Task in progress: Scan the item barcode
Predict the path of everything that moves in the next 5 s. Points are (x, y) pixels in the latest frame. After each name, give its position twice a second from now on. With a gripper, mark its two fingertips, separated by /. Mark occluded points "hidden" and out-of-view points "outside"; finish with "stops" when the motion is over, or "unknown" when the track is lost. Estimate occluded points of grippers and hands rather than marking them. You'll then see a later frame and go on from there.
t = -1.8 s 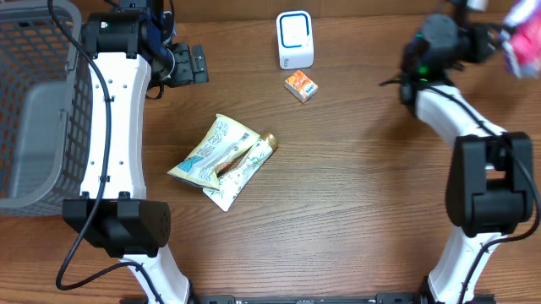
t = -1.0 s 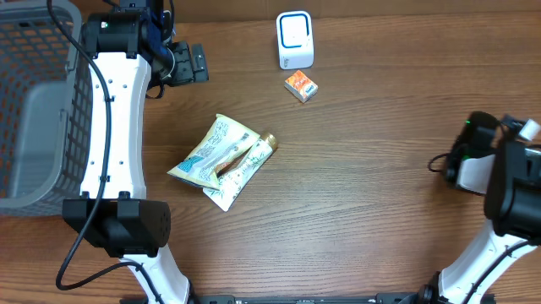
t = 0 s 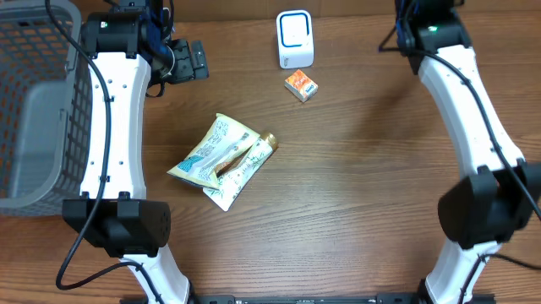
robot's left gripper: (156, 80)/(201, 69) (156, 80)/(201, 69) (156, 83)/(201, 72) (156, 83)/(201, 73) (156, 80)/(200, 70) (153, 80)/(198, 70) (152, 80)/(197, 70) (152, 78)/(197, 68) (152, 77)/(197, 67) (148, 76)/(193, 66) (145, 76)/(191, 66)
robot's right gripper: outside (417, 54)/(464, 69) (322, 92)/(355, 97) (294, 96)/(327, 84) (294, 93)/(326, 81) (308, 93)/(314, 91) (302, 99)/(329, 88) (296, 94)/(329, 90) (286, 87)/(320, 85) (303, 86)/(303, 86) (313, 97)/(313, 97)

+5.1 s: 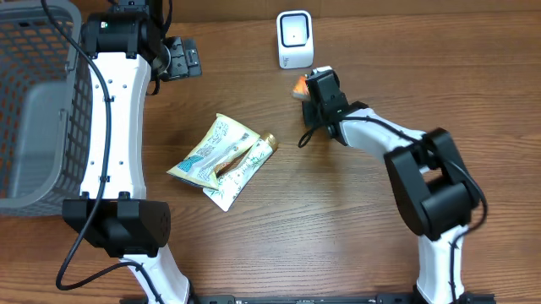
small orange box: (305, 89) (319, 181) (326, 210) (326, 210) (326, 210) (326, 210) (326, 210) (326, 210) (325, 213) (324, 217) (306, 228)
robot's left gripper: (144, 75)/(190, 66) (143, 77)/(189, 68) (154, 84)/(199, 75) (159, 87)/(203, 77) (159, 81)/(204, 72) stops
robot's right gripper: (319, 109)/(319, 109) (323, 160)/(323, 160) (316, 162)/(358, 168) (323, 197)/(361, 182) (311, 219)/(345, 197) (306, 215)/(339, 193) (311, 218)/(342, 196) (311, 220)/(342, 198) (315, 226)/(344, 205) (314, 226)/(336, 214) (288, 233)/(312, 228)

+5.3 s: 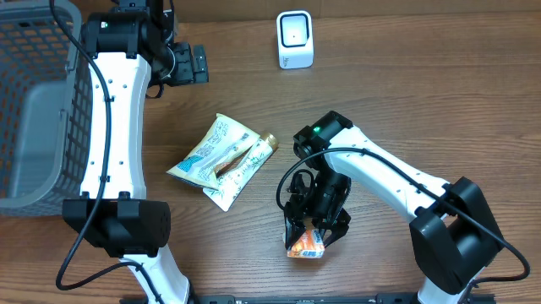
small orange box: (305, 243) (308, 209) (304, 186) (291, 122) (292, 79) (297, 43) (294, 26) (293, 27) hidden (527, 162) (534, 176)
robot's right gripper: (290, 251)/(317, 252) (291, 212)/(313, 225) (293, 181)/(311, 196) (282, 124)/(295, 124) (286, 39)/(305, 35) (294, 31)/(314, 28) (285, 26)/(304, 22) (286, 30)/(305, 26) (329, 37)/(355, 32) (465, 114)/(490, 126) (525, 166)/outside

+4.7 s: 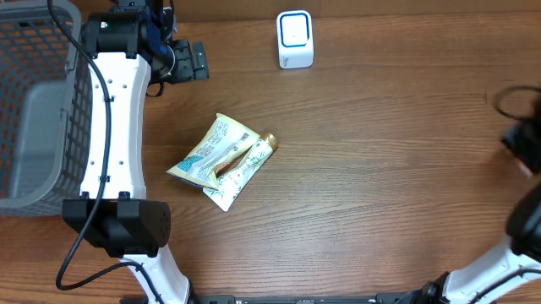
small orange box: (527, 162) (539, 186) stops
white tube with gold cap: (241, 172) (241, 172) (241, 172) (241, 172) (241, 172) (245, 184) (249, 198) (273, 189) (304, 171) (307, 182) (302, 201)
robot's right gripper: (513, 148)/(534, 167) (522, 129)/outside (306, 123)/(344, 141) (245, 140)/(277, 160) (245, 152)/(274, 169) (244, 168)/(255, 174) (251, 189)/(252, 190) (269, 185)/(270, 186) (309, 166)/(310, 169) (300, 168)/(325, 198) (335, 144)/(366, 169)

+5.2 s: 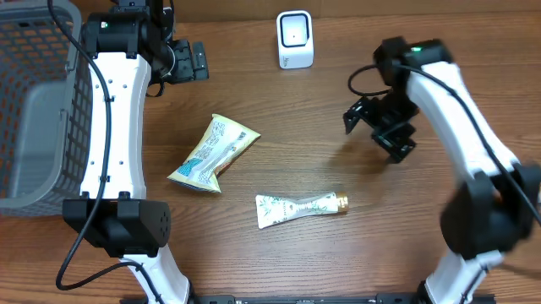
white tube with gold cap: (300, 209) (300, 208) (301, 208) (302, 210) (317, 203) (347, 187) (380, 153) hidden hidden hidden hidden
robot's right gripper: (350, 136)/(384, 165) (325, 185)/(351, 210) (316, 193)/(332, 221) (332, 203)/(341, 223) (338, 186)/(347, 200) (369, 160)/(381, 172) (397, 118)/(412, 131) (400, 98)/(416, 111) (355, 102)/(374, 112) (296, 90)/(313, 102) (221, 109)/(239, 99)

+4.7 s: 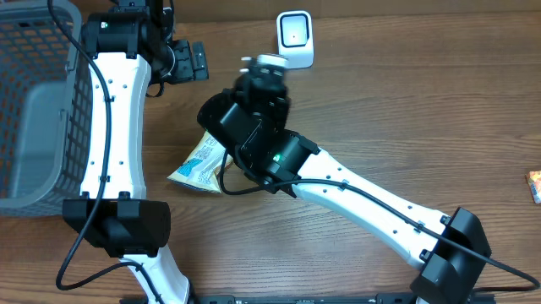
white tube with gold cap: hidden hidden (266, 139) (271, 147) (275, 155) (280, 162) (286, 156) (302, 150) (314, 144) stops
robot's right gripper: (252, 76)/(273, 80) (220, 120)/(236, 108) (251, 111)/(259, 103) (276, 150)/(272, 140) (274, 153)/(271, 143) (274, 152)/(268, 138) (284, 141)/(280, 128) (307, 134)/(304, 107) (310, 116)/(316, 104) (285, 120)/(285, 120) (306, 125)/(306, 125)

